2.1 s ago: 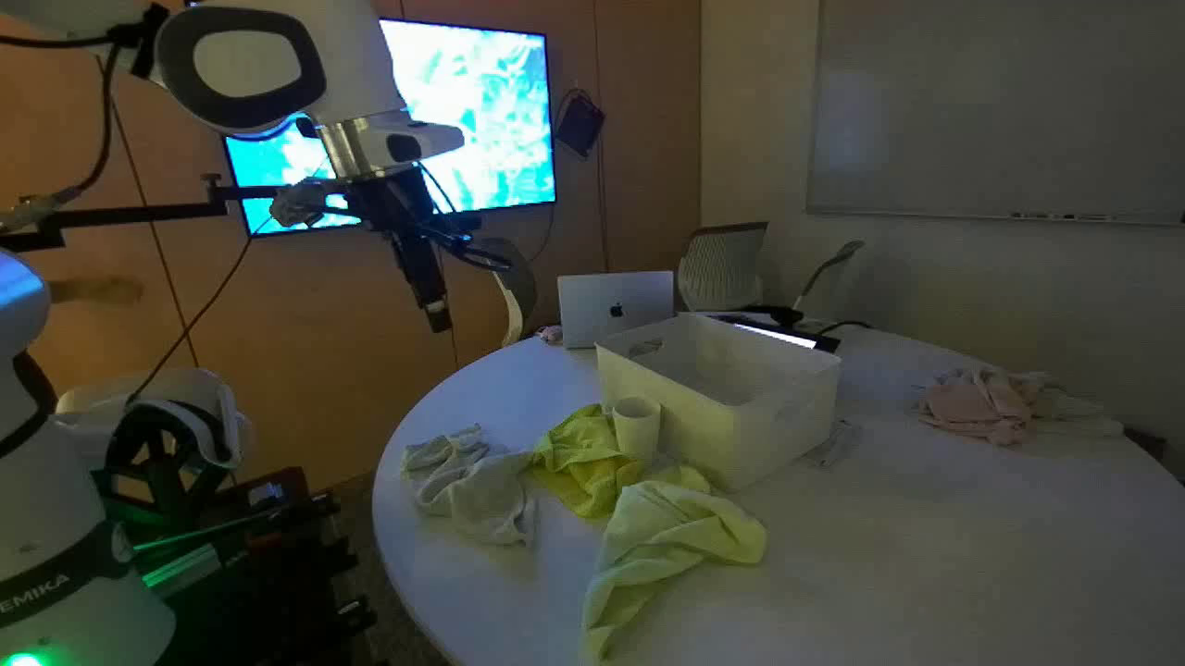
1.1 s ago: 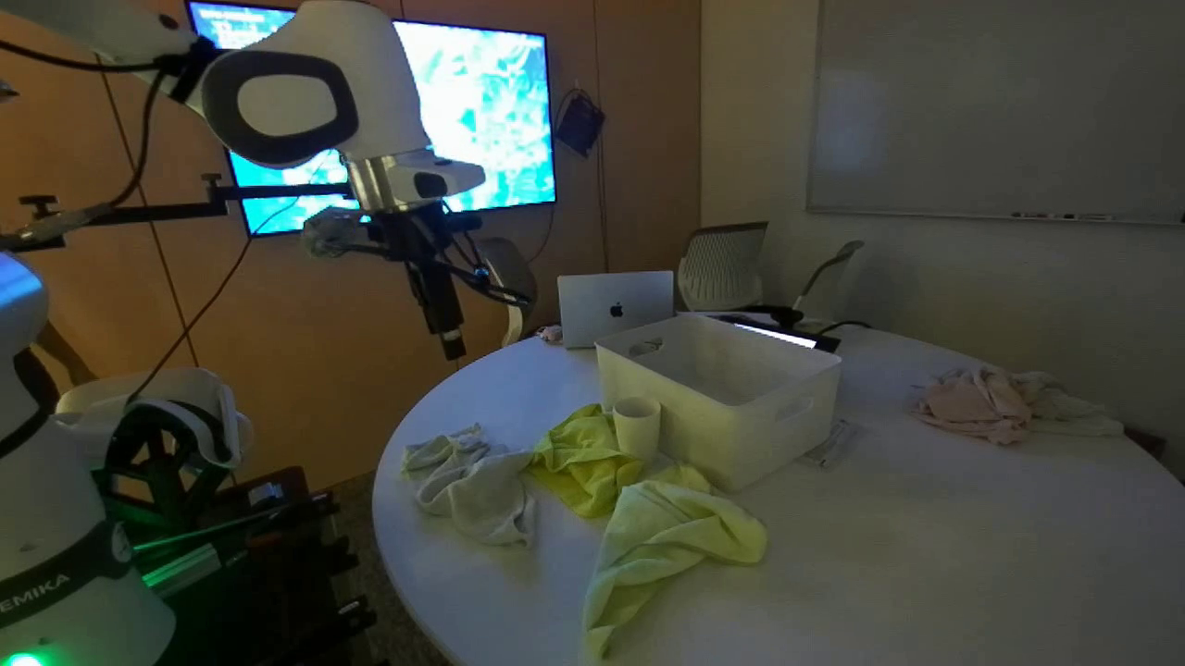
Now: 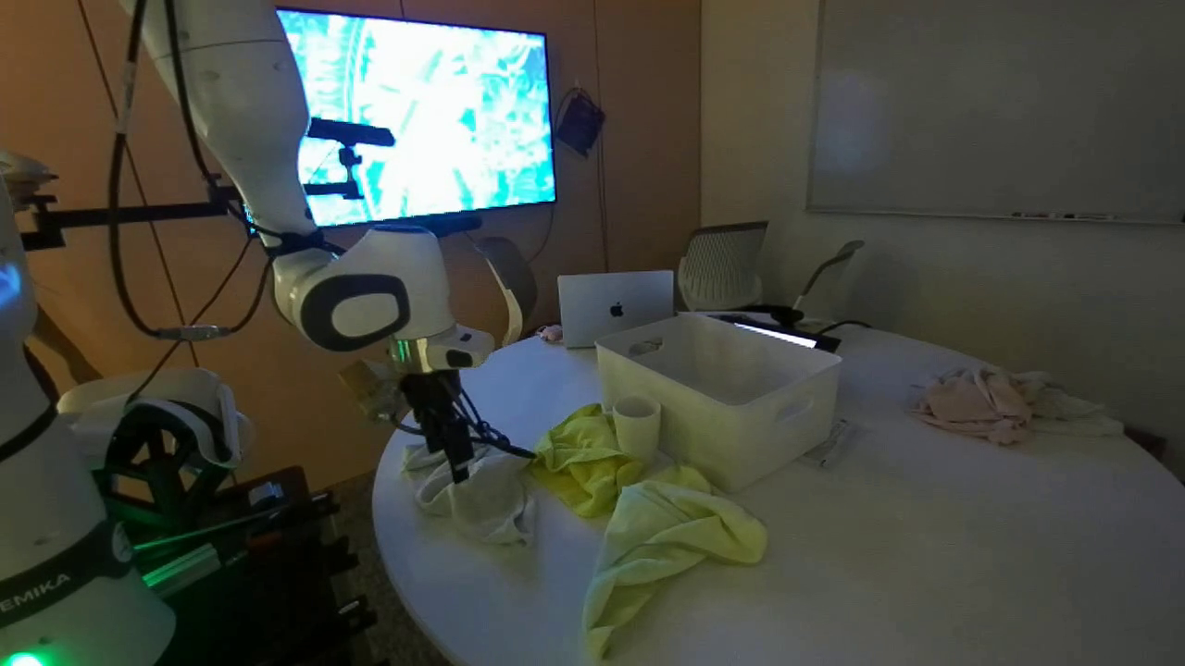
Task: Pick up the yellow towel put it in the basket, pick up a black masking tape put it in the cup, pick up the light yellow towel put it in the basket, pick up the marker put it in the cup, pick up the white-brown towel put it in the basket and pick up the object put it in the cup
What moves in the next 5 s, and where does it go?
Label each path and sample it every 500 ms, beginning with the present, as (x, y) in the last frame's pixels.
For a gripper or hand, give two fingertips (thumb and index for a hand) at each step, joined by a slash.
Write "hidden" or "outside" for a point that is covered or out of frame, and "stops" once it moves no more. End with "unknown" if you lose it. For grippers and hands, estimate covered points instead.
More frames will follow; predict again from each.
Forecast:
off-white towel: (472, 487) (472, 487) (472, 487) (472, 487) (474, 491) (481, 492) (489, 491) (499, 488) (530, 457) (530, 416) (506, 410)
gripper: (462, 478)/(437, 451) (489, 507)/(463, 479) (511, 527)/(484, 498) (538, 552)/(510, 520) (543, 566)/(518, 536) (531, 564)/(522, 553) (520, 525)/(520, 525) (534, 468)/(534, 468) (548, 393)/(548, 393) (528, 333)/(528, 333) (481, 319)/(481, 319)

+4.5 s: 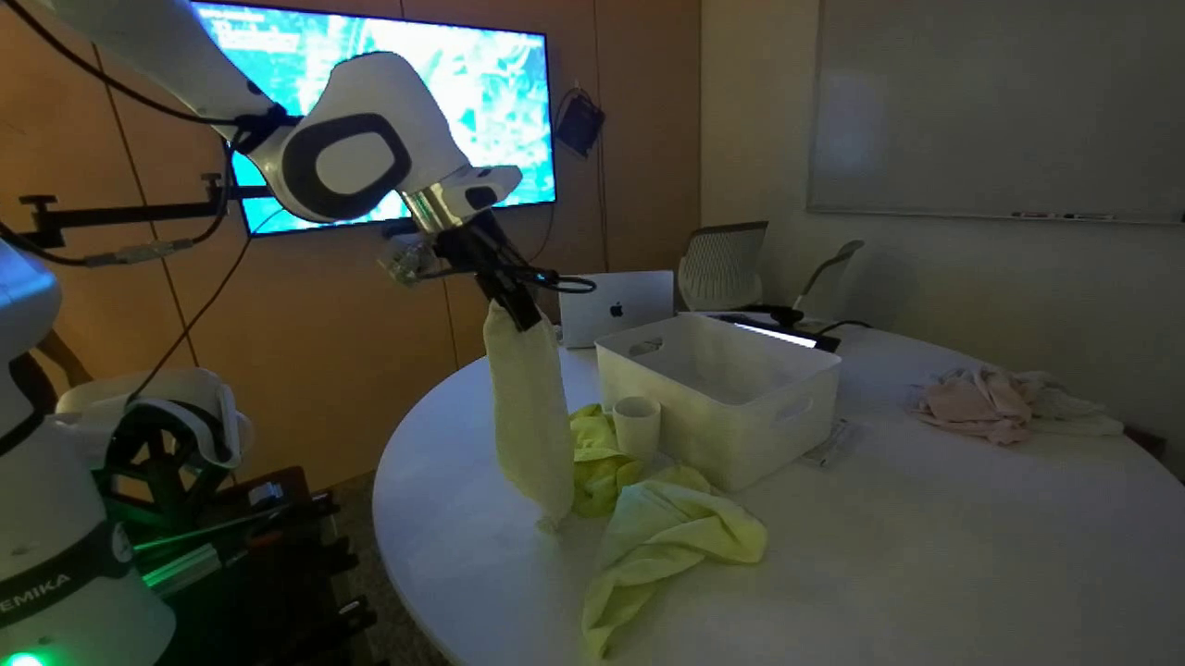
off-white towel: (531, 416) (507, 410) (484, 404) (473, 380) (477, 353) (489, 339) (513, 323) (551, 303) (576, 279) (602, 256) (639, 237)
human hand on the right: outside outside outside outside outside outside (220, 374)/(231, 381) (236, 369)/(247, 376) (255, 366)/(265, 374) (266, 363)/(275, 371) (271, 361)/(280, 368)
gripper: (531, 335)/(531, 335) (484, 320)/(484, 320) (461, 292)/(461, 292) (462, 257)/(462, 257) (464, 233)/(464, 233) (476, 223)/(476, 223) (502, 214)/(502, 214) (547, 198)/(547, 198) (570, 176)/(570, 176) (597, 158)/(597, 158) (644, 135)/(644, 135)

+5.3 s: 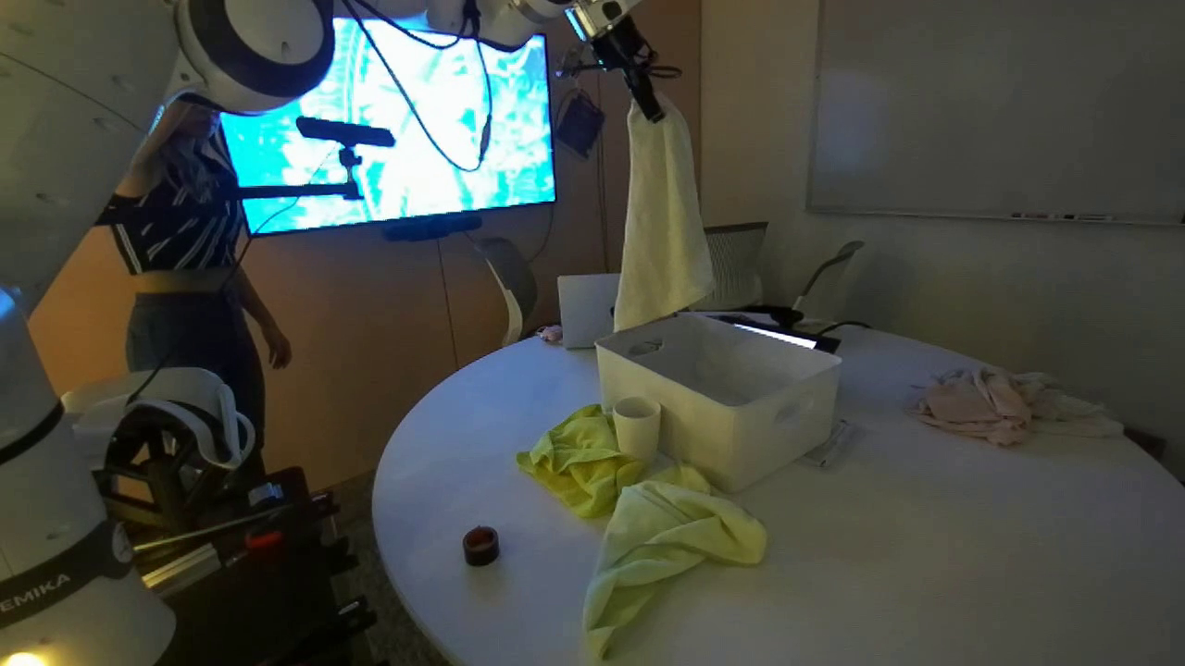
human hand on the right: (272, 361)/(281, 368) (268, 364)/(277, 372) (264, 367)/(273, 376) (256, 369)/(265, 379) (229, 367)/(239, 376) (203, 364)/(214, 373) (187, 363)/(198, 372) outside outside outside outside
gripper: (667, 124)/(667, 124) (692, 147)/(692, 146) (694, 161)/(695, 157) (693, 138)/(695, 139) (698, 141)/(696, 149) (674, 174)/(675, 179) (621, 242)/(625, 239) (561, 342)/(568, 325) (473, 488)/(485, 448) (501, 556)/(503, 503) (498, 586)/(491, 534)

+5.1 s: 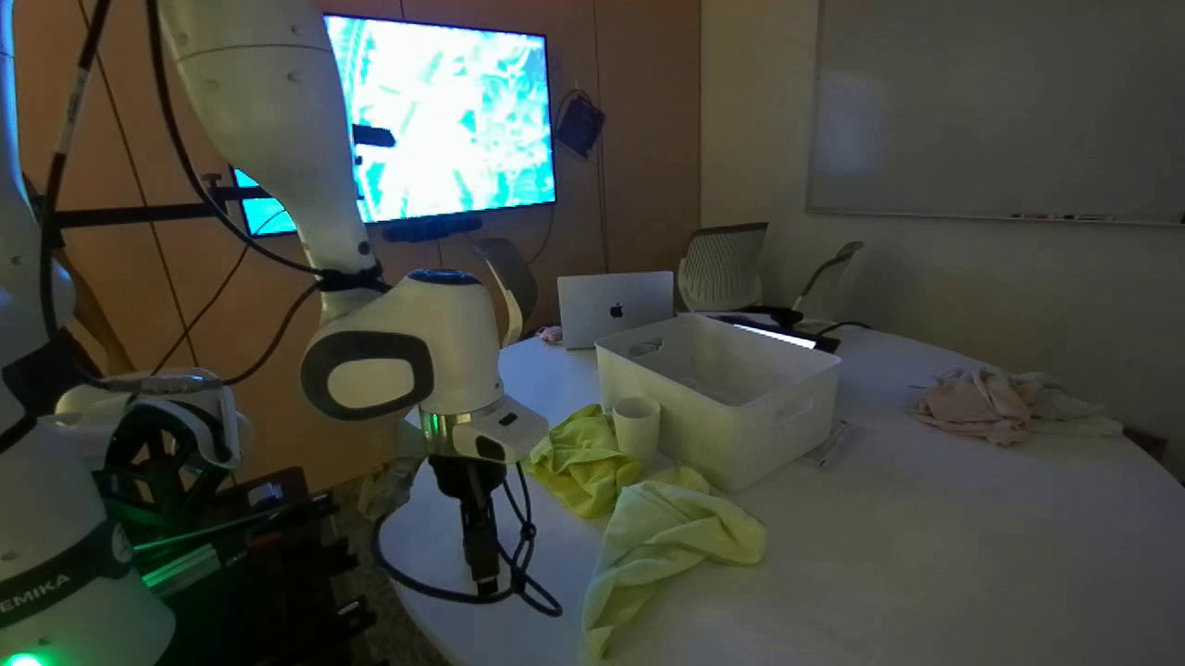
gripper: (490, 588)/(482, 536) (478, 580)/(464, 533) (476, 565)/(456, 522) (473, 562)/(452, 521) (465, 556)/(442, 519) (468, 549)/(443, 513) (481, 547)/(457, 510) (491, 551)/(467, 513) (492, 572)/(469, 531) (500, 580)/(476, 539) (505, 588)/(481, 548)

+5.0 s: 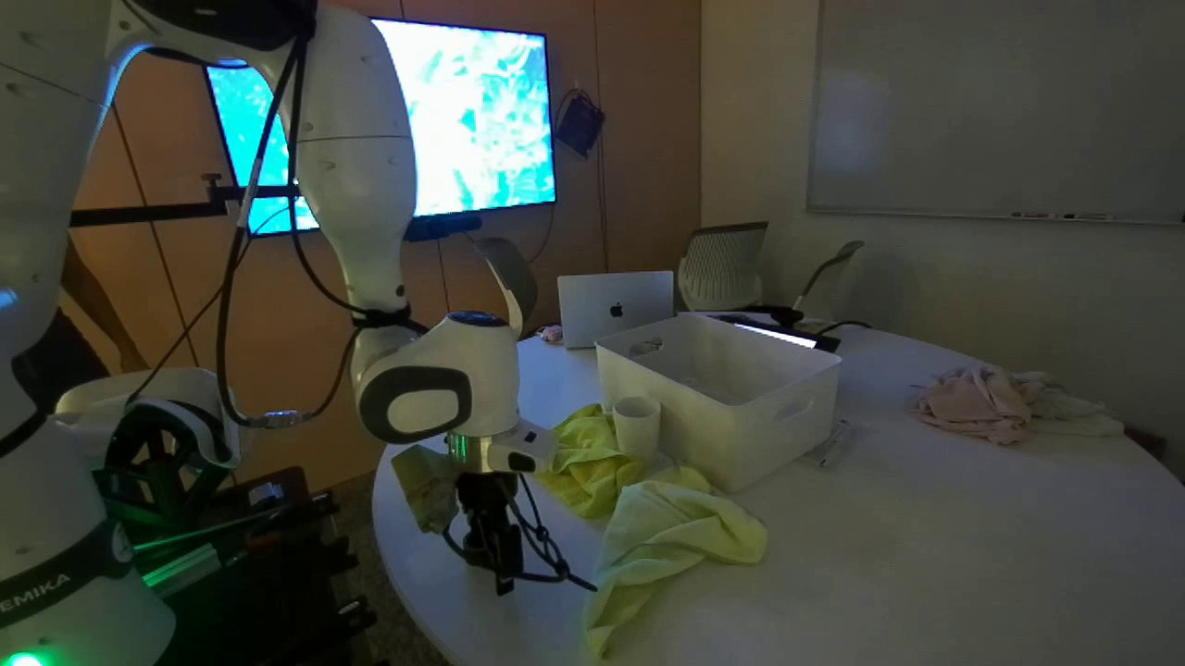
black tape roll: (481, 546) (482, 546) (491, 555) (488, 549) (492, 524) (500, 490) (505, 432) (514, 388) (537, 368) (556, 364) (570, 372)
human hand on the left: outside outside outside outside outside (78, 111)/(94, 124) (116, 106)/(136, 119) (139, 108)/(158, 121) (155, 117)/(174, 129) (178, 132)/(198, 143) (209, 152)/(230, 163)
gripper: (505, 588)/(481, 548) (503, 587)/(483, 557) (500, 574)/(495, 568) (497, 570)/(492, 565) (505, 544)/(500, 539) (513, 509)/(508, 506) (519, 445)/(514, 444) (527, 396)/(522, 396) (551, 375)/(546, 376) (573, 373)/(568, 373) (583, 383)/(578, 383)

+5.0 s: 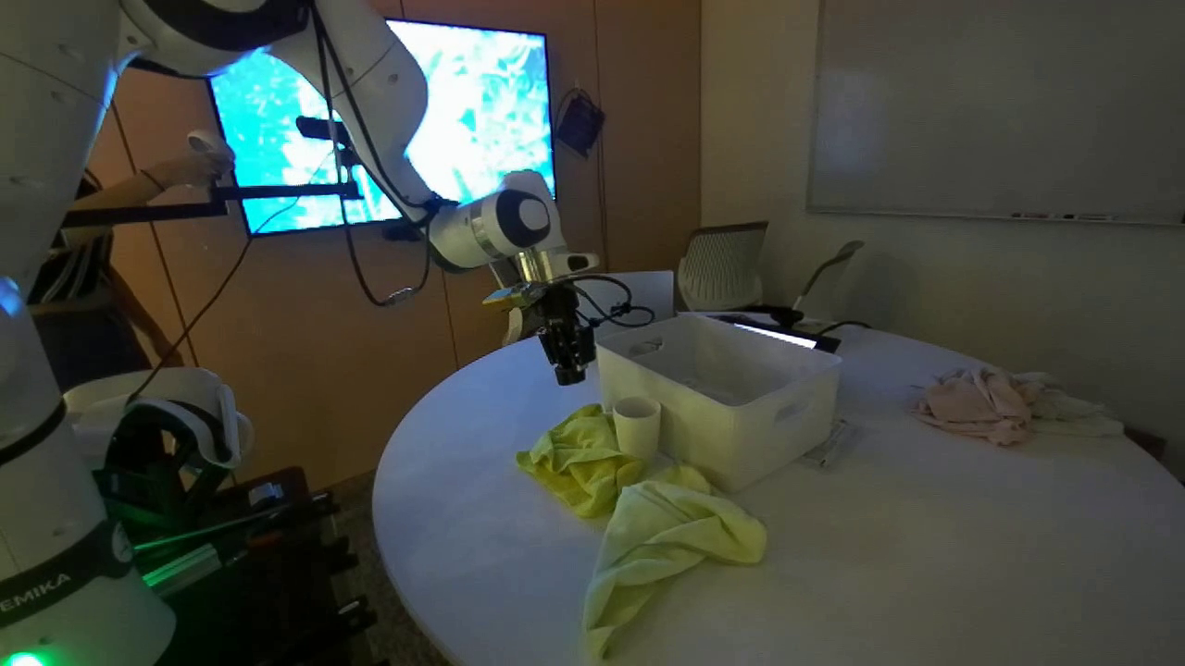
black tape roll: (570, 372) (592, 368) (617, 368) (634, 381) (647, 391) (653, 398) (654, 401) (650, 401) (642, 407) (639, 413) hidden
human hand on the left: (209, 152)/(230, 163) (211, 151)/(231, 160) (205, 161)/(224, 172) (201, 170)/(218, 181) (198, 176)/(215, 187) outside outside outside outside outside outside
gripper: (583, 383)/(578, 383) (605, 378)/(601, 378) (629, 379)/(624, 379) (651, 392)/(646, 392) (661, 408)/(656, 407) (667, 413)/(662, 412) (669, 413)/(664, 412) (665, 411)/(659, 410) (654, 417)/(649, 417) (651, 423)/(641, 421) (653, 399)/(626, 395)

